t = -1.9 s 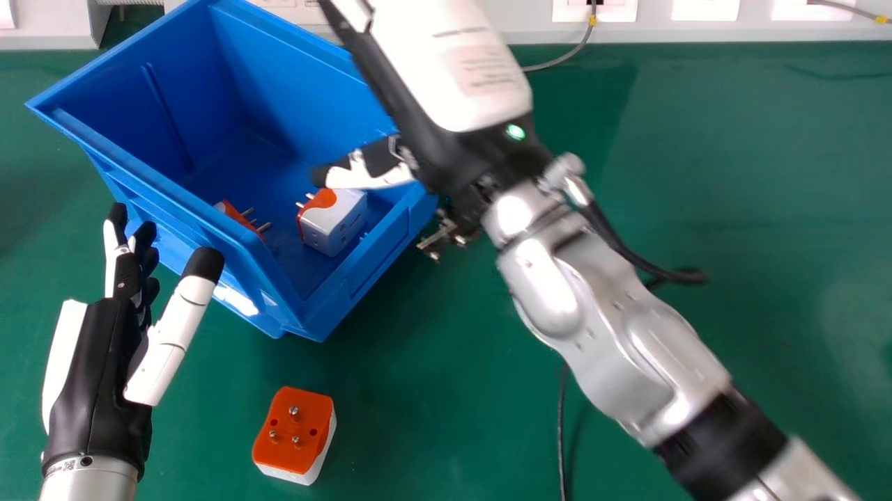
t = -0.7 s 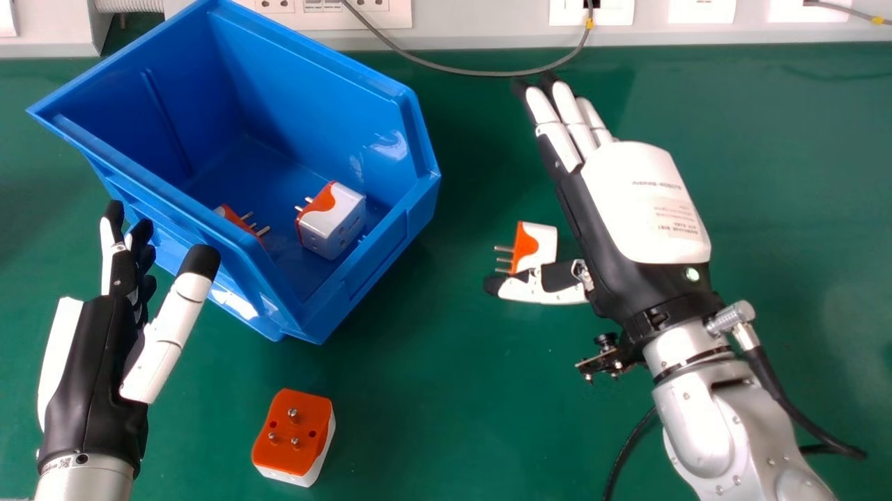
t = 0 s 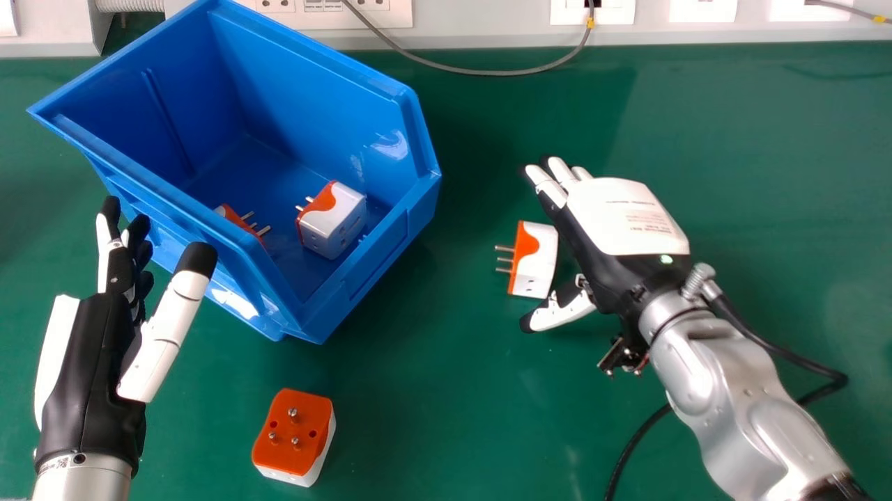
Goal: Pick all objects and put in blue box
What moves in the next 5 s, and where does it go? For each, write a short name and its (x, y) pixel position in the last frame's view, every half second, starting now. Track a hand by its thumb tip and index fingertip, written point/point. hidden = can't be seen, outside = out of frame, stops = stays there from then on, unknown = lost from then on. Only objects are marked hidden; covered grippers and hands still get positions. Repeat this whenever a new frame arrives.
right robot hand: (525, 324)/(525, 171) (513, 316)/(499, 178) (514, 317)/(484, 190) (515, 317)/(476, 199) (527, 315)/(489, 201) (551, 312)/(513, 203) (557, 311)/(518, 205) (547, 309)/(506, 203) (539, 311)/(496, 205) (534, 313)/(493, 209) (528, 307)/(493, 207)

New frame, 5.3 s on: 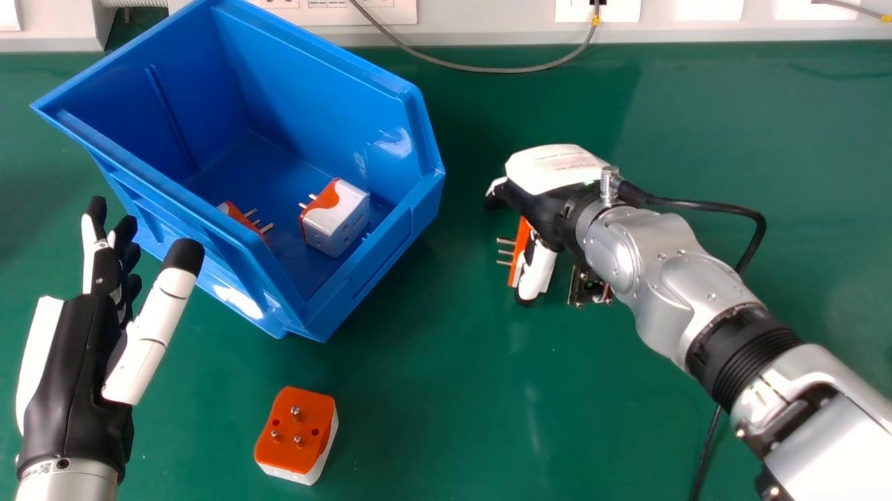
white and orange plug adapter: (530, 253) (530, 250) (531, 247) (517, 246) (492, 246) (445, 233) (377, 194) (321, 158) (293, 159) (293, 171) (300, 181)
left robot hand: (187, 245)/(98, 202) (185, 244)/(96, 201) (183, 244)/(94, 201) (184, 241)/(94, 198) (184, 239)/(96, 198) (186, 237)/(97, 197) (189, 236)/(100, 196) (193, 240)/(104, 200) (200, 242)/(108, 202) (206, 243)/(113, 201) (211, 244)/(117, 201)
right robot hand: (524, 299)/(493, 203) (523, 295)/(497, 213) (523, 290)/(500, 223) (508, 290)/(487, 227) (486, 297)/(456, 231) (443, 291)/(401, 215) (375, 257)/(325, 169) (325, 219)/(270, 134) (299, 215)/(245, 134) (299, 225)/(250, 151) (307, 232)/(263, 165)

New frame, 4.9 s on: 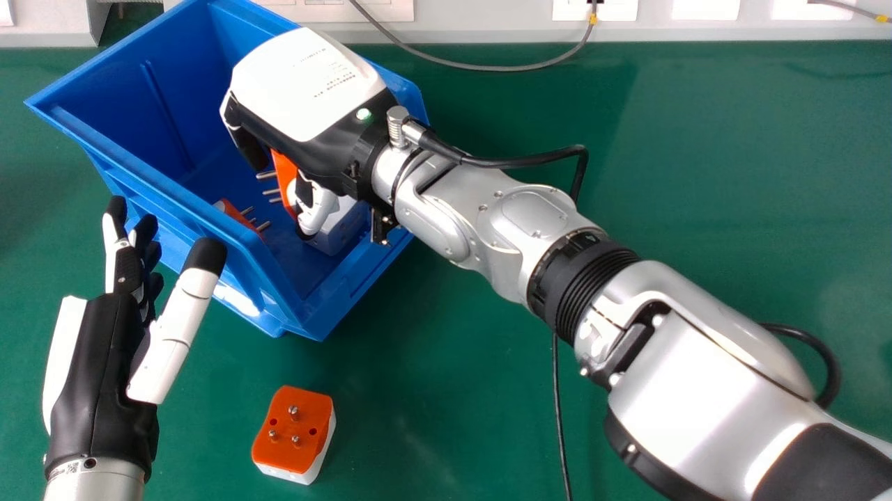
white and orange plug adapter: (298, 181) (302, 185) (304, 189) (314, 188) (291, 188) (263, 173) stops
left robot hand: (210, 244)/(117, 202) (216, 244)/(120, 200) (220, 244)/(122, 200) (223, 245)/(123, 199) (227, 243)/(125, 196) (229, 242)/(128, 195) (229, 242)/(128, 194) (228, 242)/(128, 194) (224, 244)/(125, 196) (206, 254)/(108, 206) (185, 273)/(86, 223)
right robot hand: (305, 232)/(259, 164) (309, 234)/(266, 169) (311, 237)/(270, 172) (319, 234)/(282, 171) (318, 223)/(259, 137) (317, 218)/(236, 105) (317, 213)/(239, 75) (314, 203)/(246, 39) (322, 198)/(271, 9) (377, 217)/(363, 7) (429, 254)/(441, 32)

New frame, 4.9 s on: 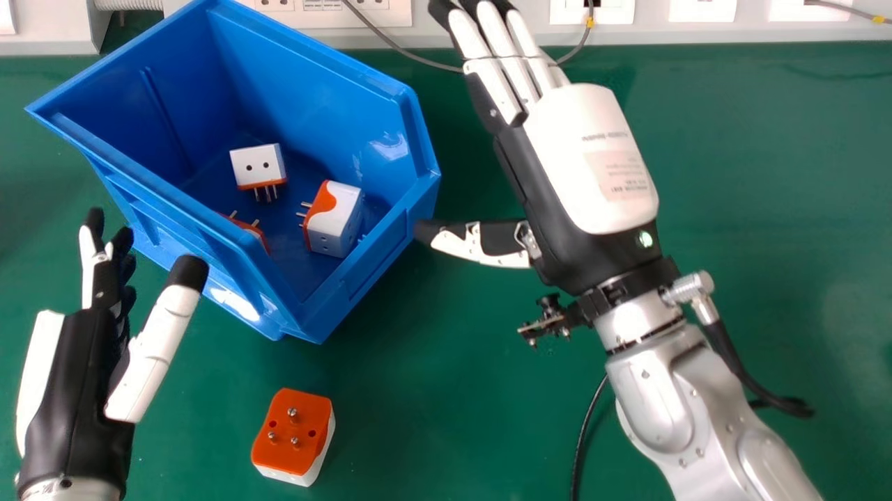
left robot hand: (192, 262)/(95, 214) (155, 318)/(49, 256) (143, 332)/(37, 269) (136, 336)/(32, 276) (134, 335)/(27, 278) (137, 334)/(28, 278) (139, 331)/(29, 275) (139, 328)/(31, 272) (138, 327)/(32, 271) (139, 324)/(33, 267) (142, 319)/(39, 262)
right robot hand: (421, 231)/(436, 6) (459, 344)/(461, 140) (462, 415)/(423, 240) (455, 476)/(371, 331) (430, 500)/(307, 393) (407, 500)/(235, 442) (400, 500)/(194, 457) (391, 500)/(188, 450) (378, 495)/(187, 439) (373, 494)/(190, 443) (379, 491)/(206, 451)

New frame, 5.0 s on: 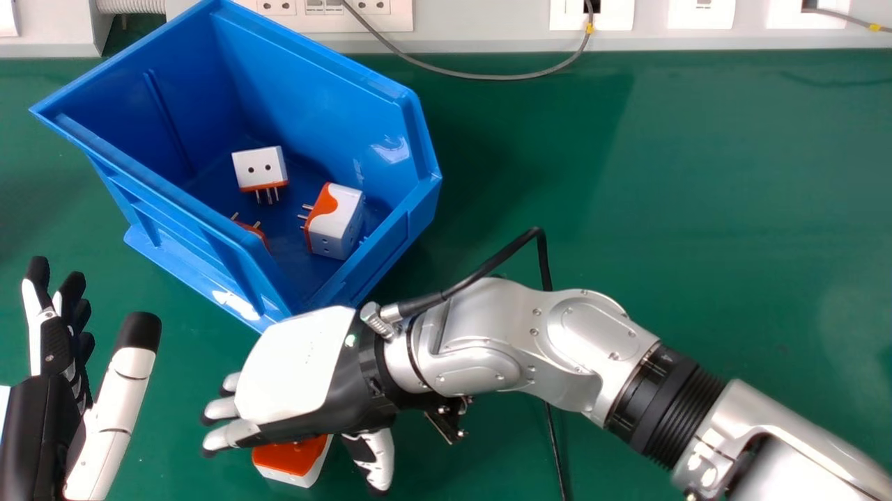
white and orange plug adapter: (294, 436) (295, 434) (295, 434) (295, 437) (290, 437) (297, 438) (318, 443) (323, 443) (323, 440) (326, 444) (333, 452)
left robot hand: (142, 319)/(39, 262) (146, 317)/(43, 263) (152, 319)/(47, 262) (162, 315)/(53, 256) (169, 308)/(59, 248) stops
right robot hand: (379, 491)/(206, 451) (385, 475)/(233, 440) (381, 477)/(230, 441) (378, 486)/(226, 449) (364, 479)/(217, 452) (351, 486)/(215, 456) (356, 482)/(255, 458) (357, 480)/(271, 456) (353, 485)/(265, 452) (353, 491)/(265, 455) (360, 497)/(273, 465)

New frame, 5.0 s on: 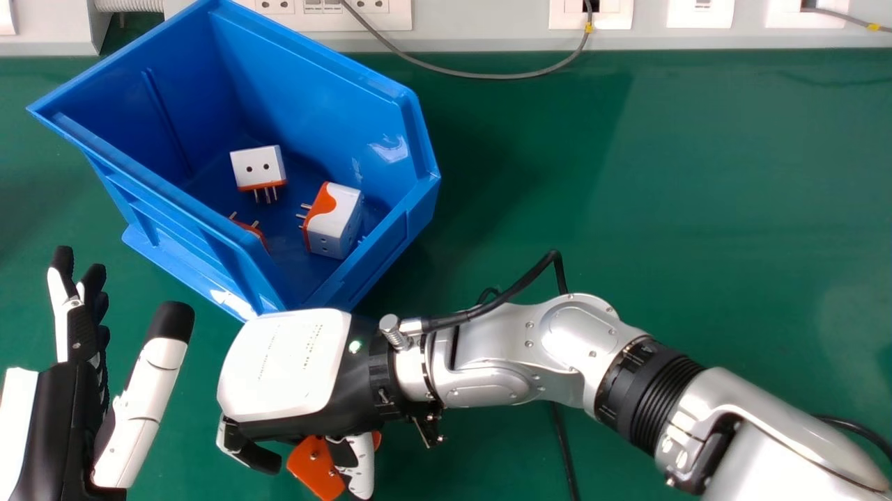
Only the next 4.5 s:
white and orange plug adapter: (333, 452) (334, 451) (337, 448) (338, 445) (338, 442) (344, 438) (349, 428) (357, 412) stops
white and orange plug adapter: (333, 220) (333, 220) (333, 220) (333, 220) (333, 220) (334, 218) (337, 211) (344, 202) stops
blue plastic box: (240, 170) (240, 170) (240, 170) (240, 170) (240, 170) (241, 167) (245, 162) (252, 156) stops
right robot hand: (360, 497)/(273, 465) (362, 494)/(283, 461) (365, 487)/(290, 458) (365, 486)/(289, 456) (365, 486)/(289, 453) (368, 486)/(290, 449) (371, 476)/(297, 438) (380, 454)/(310, 420) (381, 447)/(308, 409) (381, 455)/(307, 415)

